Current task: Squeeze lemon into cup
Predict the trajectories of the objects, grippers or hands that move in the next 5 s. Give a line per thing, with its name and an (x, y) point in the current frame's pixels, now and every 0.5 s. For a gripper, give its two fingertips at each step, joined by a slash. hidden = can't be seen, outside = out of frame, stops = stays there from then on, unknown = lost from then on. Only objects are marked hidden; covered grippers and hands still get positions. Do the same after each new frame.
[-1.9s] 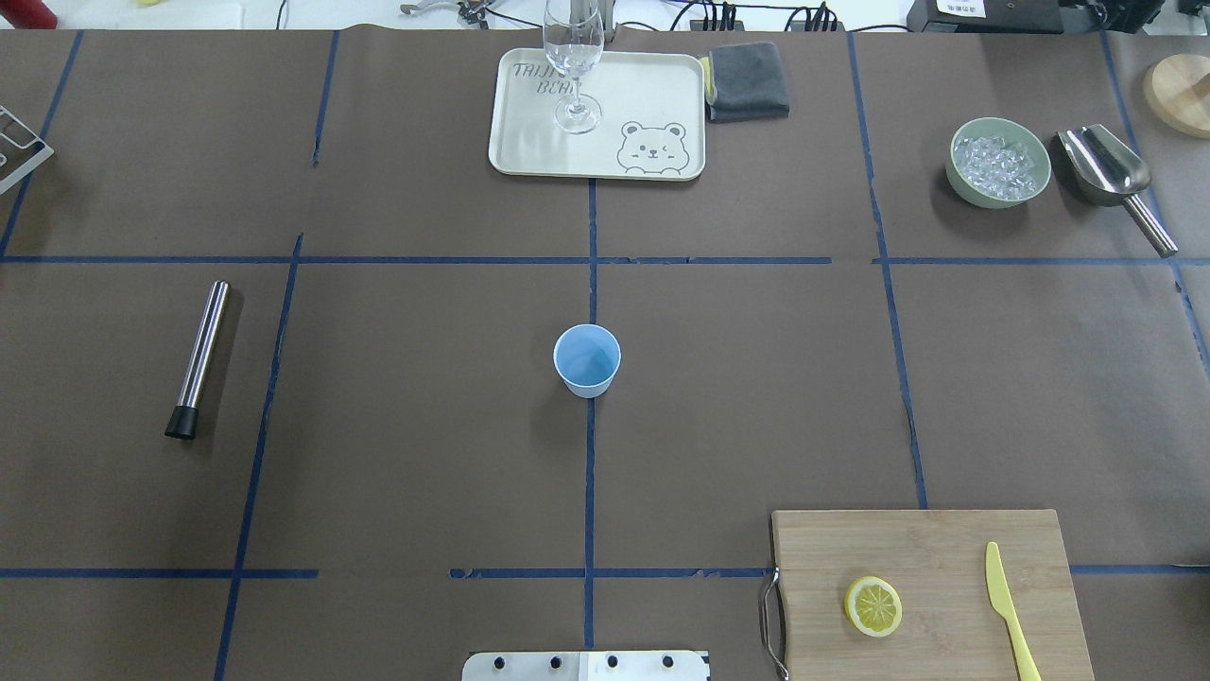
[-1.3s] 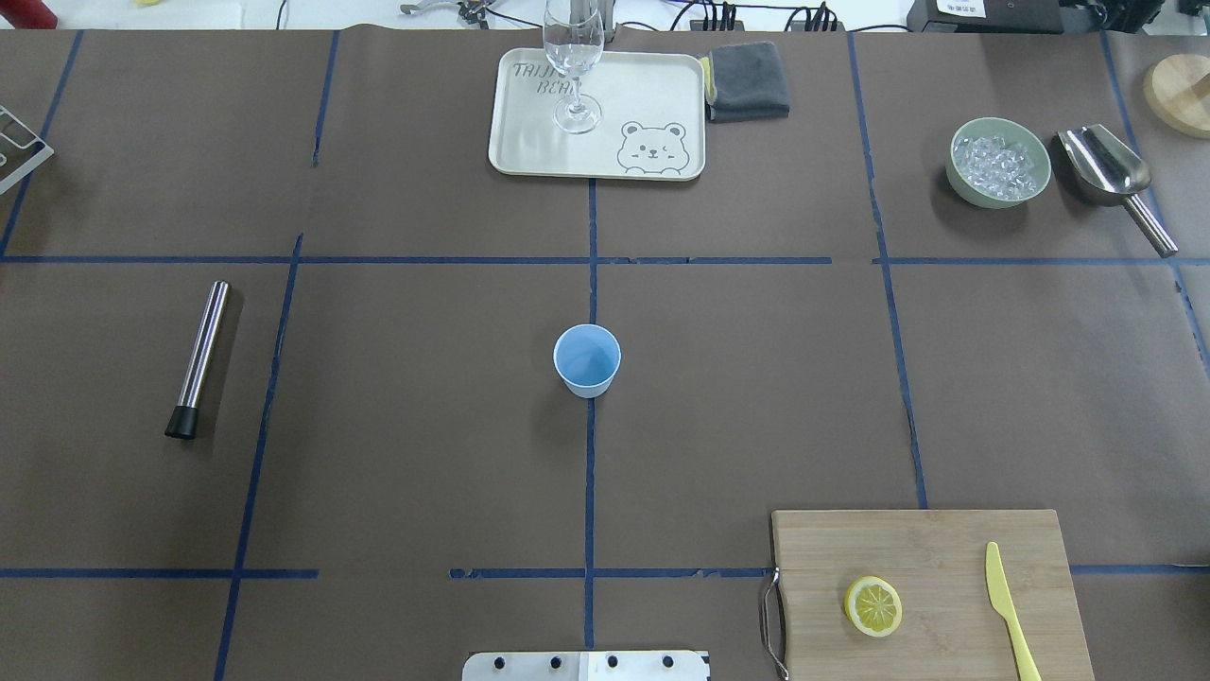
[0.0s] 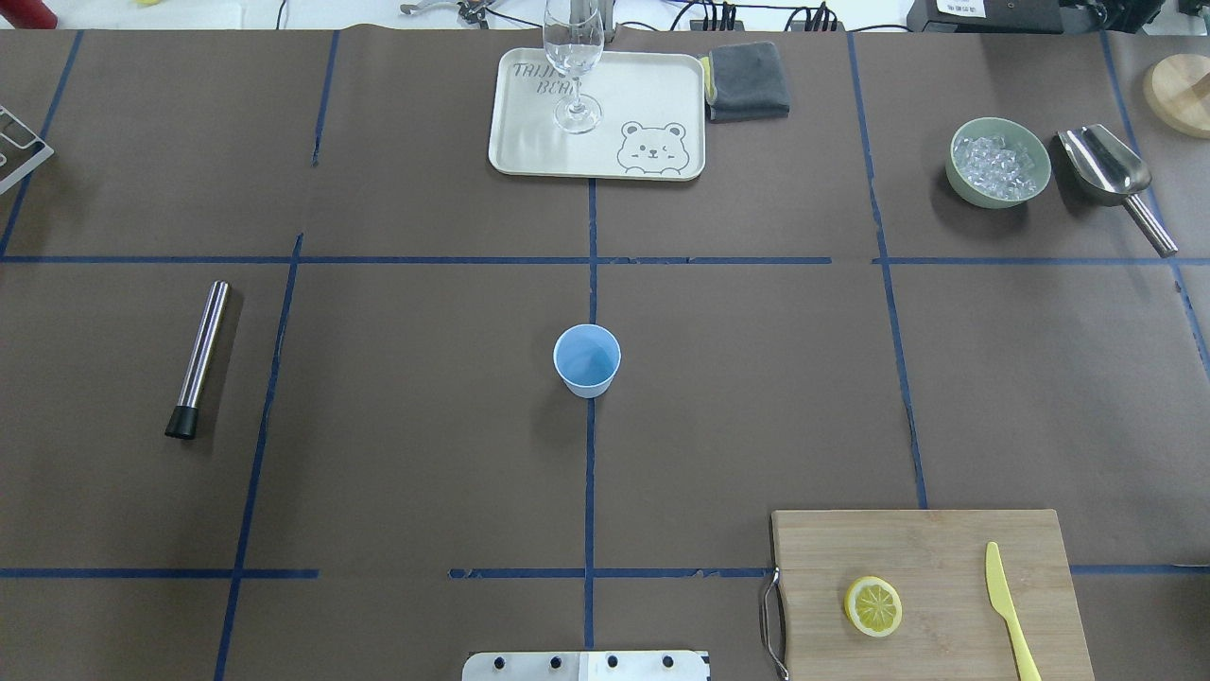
robot's right gripper: outside (1058, 327)/(1134, 312) (908, 437)/(988, 429) (840, 531)/(919, 526) (830, 574)/(908, 569) (832, 584)/(910, 578) (831, 595)/(907, 591) (832, 601)/(905, 598) (835, 602)/(905, 599) (841, 602)/(897, 599) (837, 597)/(886, 595)

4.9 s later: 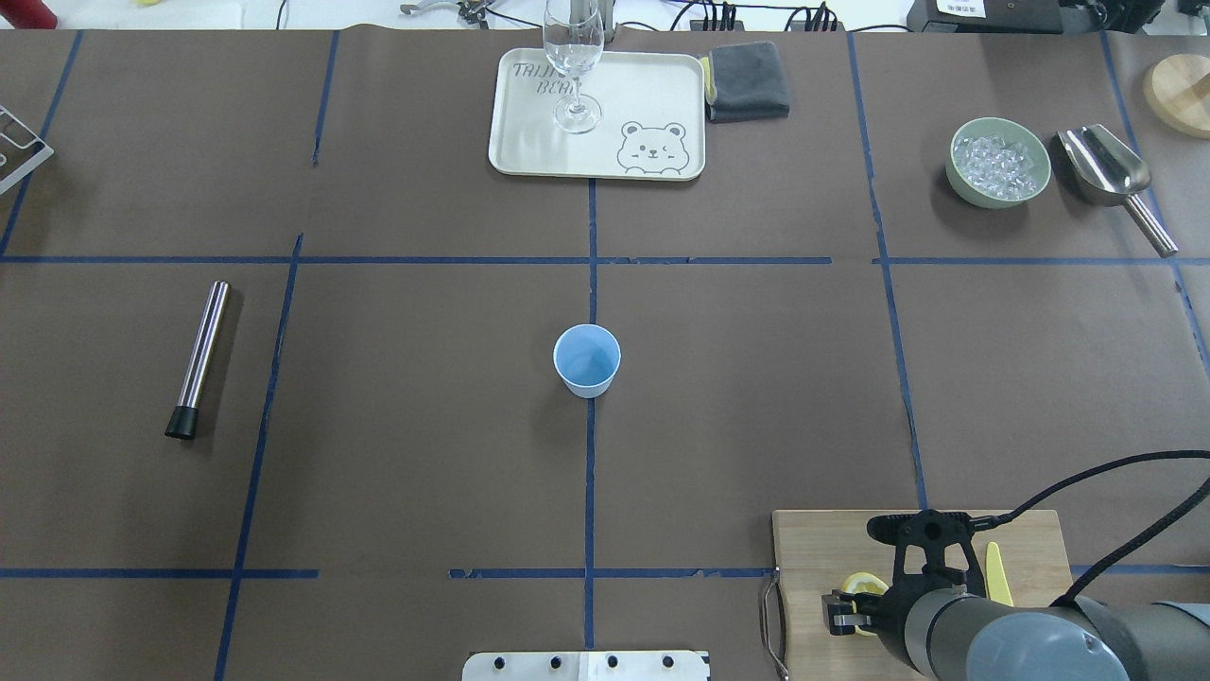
lemon slice: (866, 600) (859, 580) (843, 556) hidden hidden hidden hidden (593, 372) stops
lemon slice: (866, 602) (858, 583) (815, 577) (807, 586) (800, 596) hidden (800, 596) stops
lemon slice: (866, 603) (859, 587) (827, 588) hidden hidden (809, 634) stops
robot's right gripper: (838, 599)/(889, 596) (835, 579)/(878, 578) (826, 551)/(830, 552) (758, 518)/(762, 518) (663, 423)/(667, 423) (591, 346)/(595, 346) (578, 339)/(587, 339) (547, 344)/(617, 345) (597, 328)/(676, 325) (751, 269)/(828, 252) (1038, 258)/(1116, 232)

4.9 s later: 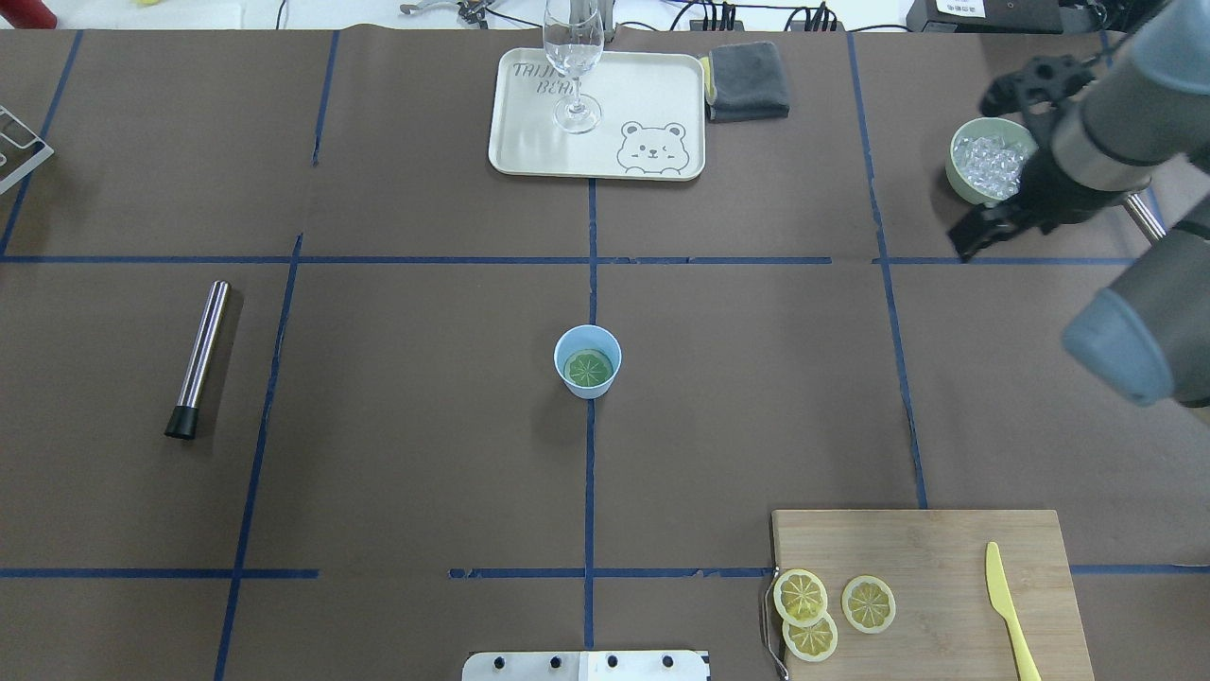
steel muddler with black tip: (199, 359) (199, 359) (199, 359) (199, 359) (199, 359) (199, 359) (199, 359) (199, 359) (199, 359) (202, 356) (238, 321)
robot's left gripper: outside outside outside (89, 229)/(154, 236) (178, 262)/(240, 269) (186, 279)/(239, 283) (194, 291)/(247, 295) (203, 292)/(241, 295) (205, 296)/(240, 298) (215, 298)/(236, 300) (235, 284)/(254, 286)
robot's right gripper: (956, 255)/(1031, 230) outside outside outside outside outside outside outside outside outside outside

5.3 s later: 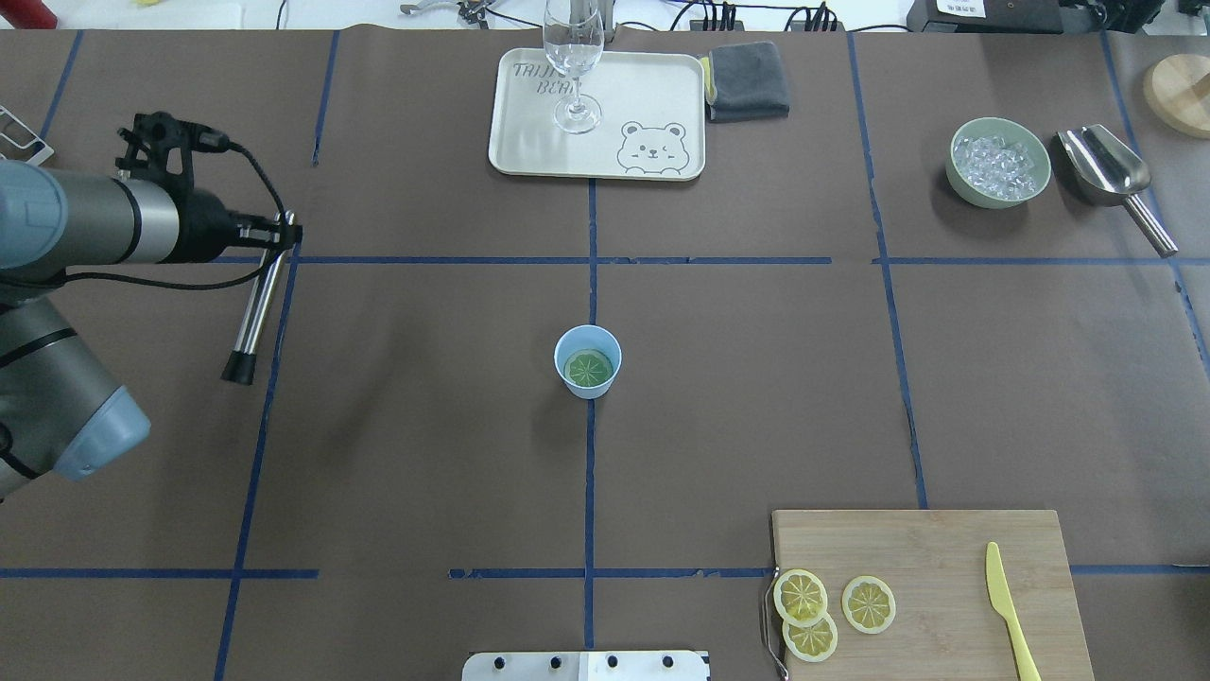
steel muddler with black tip: (261, 299) (393, 189) (509, 208) (563, 242) (606, 274) (612, 301) (613, 326) (619, 310) (615, 252) (527, 259) (424, 276)
robot's left gripper: (282, 225)/(302, 230) (409, 100)/(429, 106) (531, 109)/(551, 119) (598, 143)/(616, 160) (629, 205)/(646, 224) (635, 230)/(651, 249) (637, 273)/(653, 291) (649, 258)/(665, 277) (650, 181)/(668, 202) (610, 162)/(630, 180) (455, 202)/(475, 216)

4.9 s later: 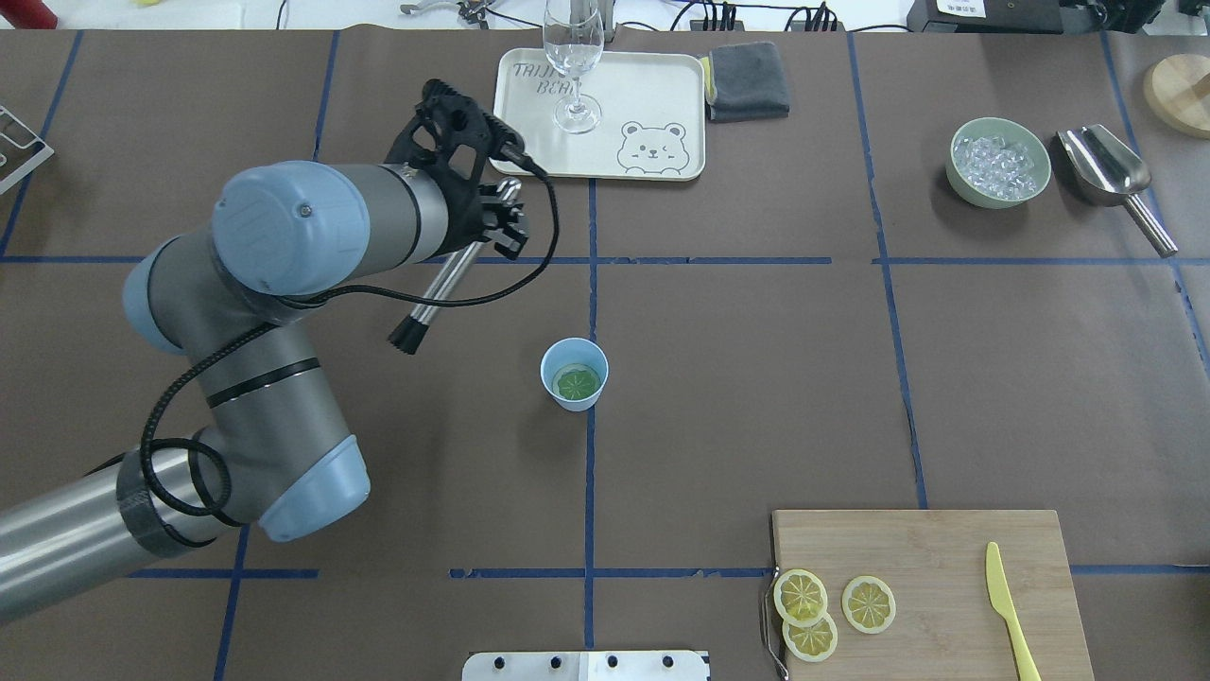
steel muddler with black tip: (458, 267) (316, 306) (239, 348) (216, 364) (193, 380) (180, 390) stops
robot's left gripper: (498, 191)/(518, 206) (342, 235)/(362, 246) (247, 277)/(270, 281) (193, 310)/(216, 313) (181, 318)/(210, 321) (152, 289)/(227, 303) outside/(69, 220) outside outside outside outside

